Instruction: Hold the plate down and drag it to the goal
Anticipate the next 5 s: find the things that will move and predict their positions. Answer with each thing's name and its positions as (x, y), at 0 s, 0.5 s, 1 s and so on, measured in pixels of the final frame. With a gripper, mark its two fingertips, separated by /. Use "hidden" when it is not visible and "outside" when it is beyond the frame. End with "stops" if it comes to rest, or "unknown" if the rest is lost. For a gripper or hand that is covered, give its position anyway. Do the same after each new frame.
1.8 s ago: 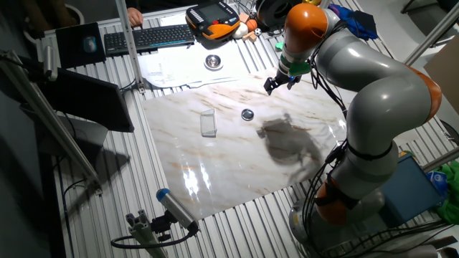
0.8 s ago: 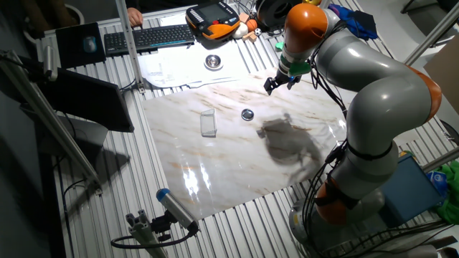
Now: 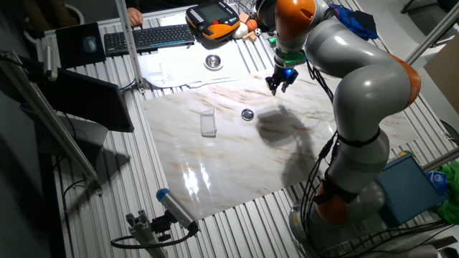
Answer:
gripper: (272, 94)/(281, 92) (276, 94)/(278, 93) (277, 94)/(277, 94) (277, 93)/(277, 93) (277, 94)/(277, 94) (274, 93)/(274, 93) (263, 98)/(263, 98) (259, 102)/(259, 102) stops

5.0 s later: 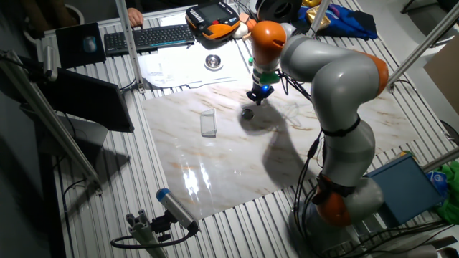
gripper: (257, 104)/(257, 104) (255, 105)/(255, 105) (254, 109)/(254, 109) (255, 113)/(255, 113) (254, 114)/(254, 114) (255, 112)/(255, 112) (254, 112)/(254, 112) (252, 113)/(252, 113) (246, 116)/(246, 116) stops

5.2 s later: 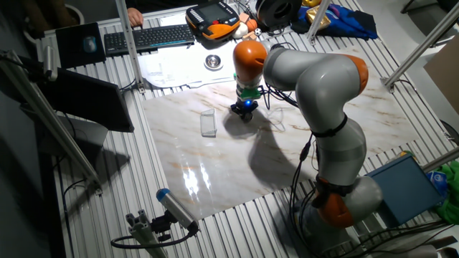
small round metal plate: (247, 115) (246, 116) (245, 116) (243, 117) (242, 117) (242, 118) (241, 118) (240, 118) stops
gripper: (242, 117)/(242, 117) (241, 117)/(241, 117) (240, 118)/(240, 118) (238, 119)/(238, 119) (237, 119)/(237, 119) (237, 119)/(237, 119) (237, 119)/(237, 119) (236, 120)/(236, 120) (235, 120)/(235, 120) stops

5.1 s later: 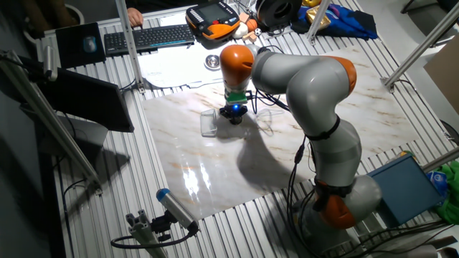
small round metal plate: (236, 119) (235, 120) (233, 121) (231, 121) (229, 122) stops
gripper: (232, 121)/(232, 121) (231, 121)/(231, 121) (228, 122)/(228, 122) (226, 122)/(226, 122) (225, 123)/(225, 123) (223, 124)/(223, 124) (223, 124)/(223, 124) (226, 121)/(226, 121) (234, 118)/(234, 118) stops

